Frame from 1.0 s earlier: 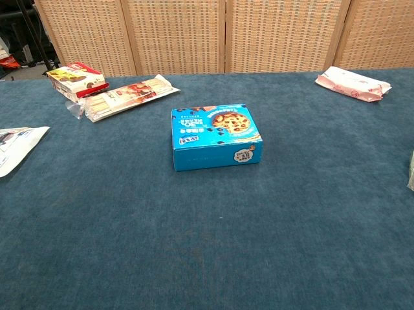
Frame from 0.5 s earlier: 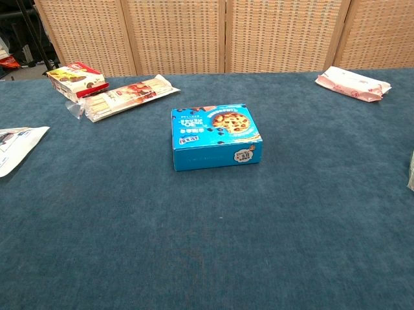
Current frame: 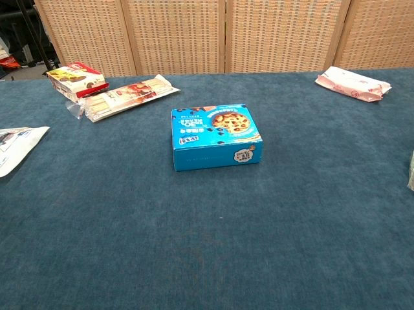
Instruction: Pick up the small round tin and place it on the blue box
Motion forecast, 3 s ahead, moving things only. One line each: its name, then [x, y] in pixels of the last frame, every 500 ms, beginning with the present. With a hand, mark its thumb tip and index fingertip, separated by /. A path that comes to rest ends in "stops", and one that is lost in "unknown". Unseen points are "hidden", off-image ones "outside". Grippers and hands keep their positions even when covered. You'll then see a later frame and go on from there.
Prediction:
small round tin with yellow lid: hidden hidden hidden [62, 103] [165, 86] [202, 108] [204, 118]
robot hand: outside outside outside [56, 128]/[82, 89] [163, 106]/[185, 76] [200, 127]/[225, 95] [203, 136]/[235, 94]

